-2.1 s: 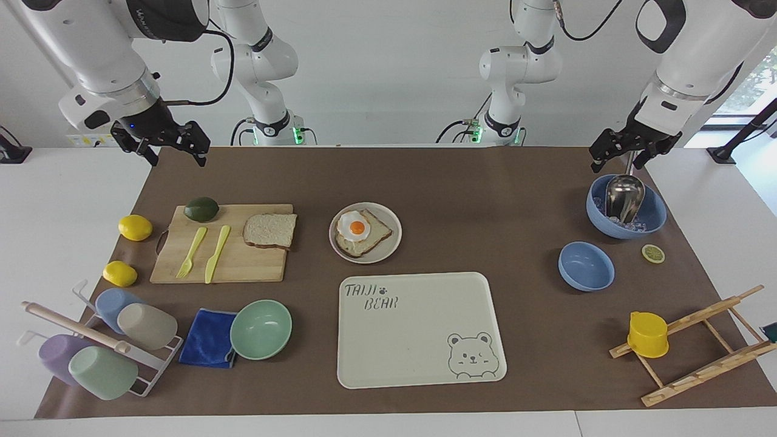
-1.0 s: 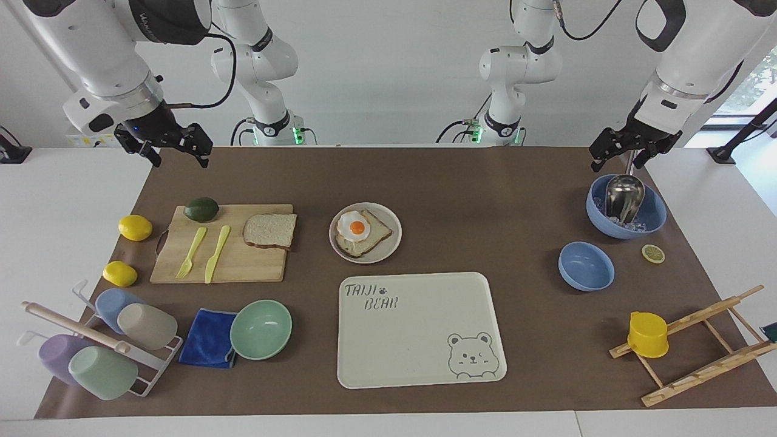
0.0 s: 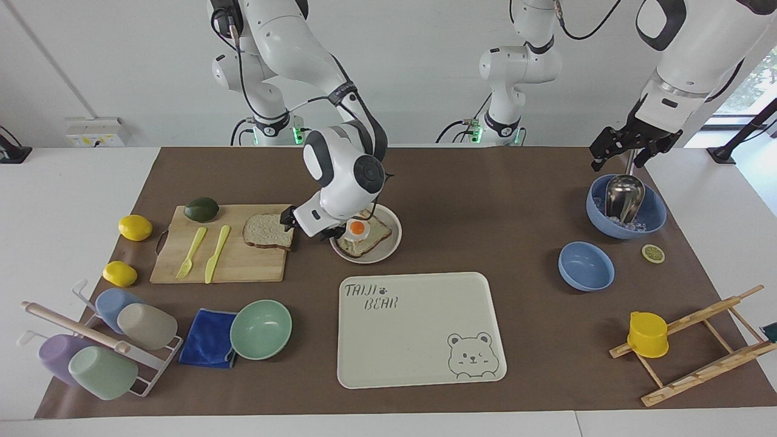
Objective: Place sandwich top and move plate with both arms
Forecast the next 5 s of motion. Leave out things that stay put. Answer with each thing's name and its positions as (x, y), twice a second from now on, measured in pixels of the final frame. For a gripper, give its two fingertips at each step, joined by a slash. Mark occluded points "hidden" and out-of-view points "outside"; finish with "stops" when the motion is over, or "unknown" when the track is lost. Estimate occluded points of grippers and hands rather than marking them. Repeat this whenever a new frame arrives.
plain bread slice: (270, 231) (270, 231) (270, 231) (270, 231) (270, 231) (271, 233) (293, 225) (323, 220) (350, 219) (354, 223) (358, 223)
robot's left gripper: (599, 167)/(638, 163) (599, 167)/(638, 163) (599, 166)/(638, 163) (598, 166)/(638, 163) (598, 166)/(638, 163) (600, 167)/(639, 163) (596, 170)/(636, 167) (584, 169)/(624, 167) (585, 169)/(625, 167) (584, 169)/(623, 167) (573, 174)/(610, 173)
robot's right gripper: (287, 230)/(319, 239) (281, 234)/(311, 243) (277, 230)/(304, 238) (276, 229)/(298, 236) (279, 231)/(290, 234) (284, 231)/(288, 232) (318, 213)/(322, 214) (356, 209)/(359, 210) (365, 216)/(368, 216) (367, 219)/(374, 220) (365, 218)/(385, 221)

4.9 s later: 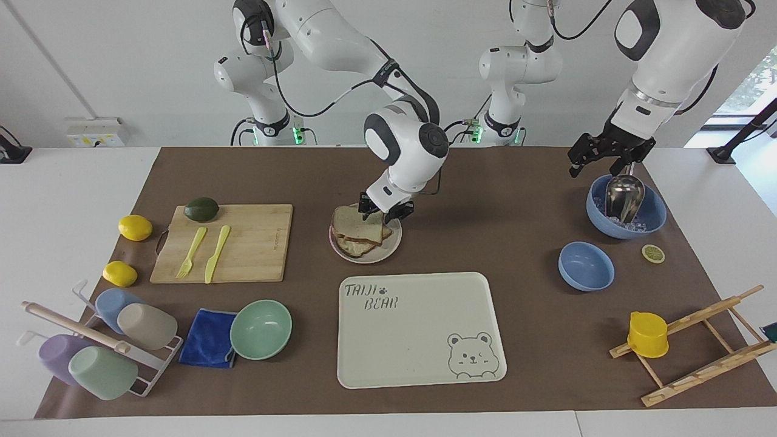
plain bread slice: (358, 223) (358, 223) (358, 223) (358, 223) (358, 223) (358, 223) (358, 223) (358, 223) (362, 228) (375, 234) (398, 257)
round white plate: (365, 232) (365, 232) (365, 232) (365, 232) (365, 232) (365, 232) (365, 232) (365, 233) (371, 236) (384, 241) (406, 264)
egg-topped bread slice: (363, 234) (363, 234) (363, 234) (363, 234) (363, 234) (363, 234) (363, 234) (363, 235) (368, 239) (381, 245) (402, 270)
robot's left gripper: (576, 173)/(613, 172) (559, 179)/(593, 180) (499, 200)/(530, 201) (439, 221)/(470, 224) (404, 232)/(432, 234) (392, 234)/(418, 235) (390, 232)/(407, 233) (395, 231)/(397, 231) (399, 232)/(401, 232) (422, 237)/(424, 237) (441, 251)/(443, 251)
robot's right gripper: (364, 218)/(384, 221) (343, 225)/(368, 230) (231, 200)/(272, 206) (178, 160)/(221, 164) (163, 151)/(206, 153) (132, 153)/(175, 154) (137, 158)/(179, 160) stops

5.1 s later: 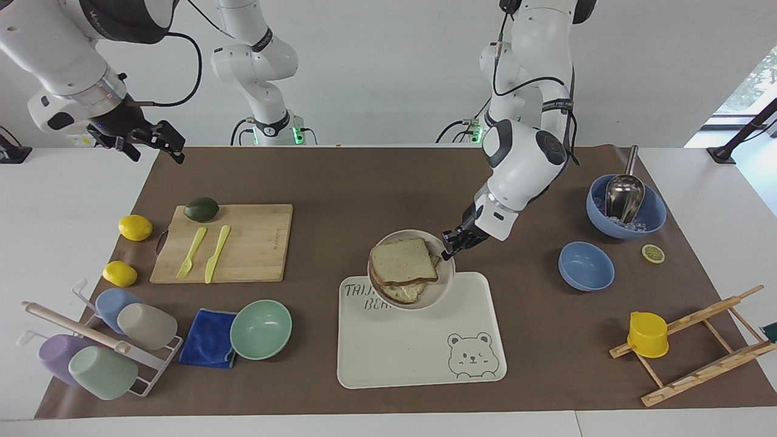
plain bread slice: (403, 262) (417, 301) (414, 317) stops
round white plate: (412, 269) (425, 307) (421, 324) stops
egg-topped bread slice: (407, 277) (420, 315) (416, 330) stops
robot's left gripper: (446, 258)/(447, 258) (456, 294)/(458, 293) (456, 308)/(457, 308) (447, 308)/(448, 308) (441, 308)/(454, 303) (452, 296)/(478, 288) (501, 273)/(532, 264) (546, 244)/(577, 234) (577, 208)/(611, 199) (573, 181)/(611, 178) (564, 177)/(602, 175)
robot's right gripper: (139, 158)/(180, 160) (137, 159)/(178, 161) (135, 160)/(177, 163) (134, 160)/(175, 163) (135, 160)/(177, 163) (136, 160)/(177, 163) (136, 160)/(177, 163) (136, 160)/(177, 163) (136, 160)/(177, 163) (136, 160)/(178, 163) (153, 162)/(196, 162)

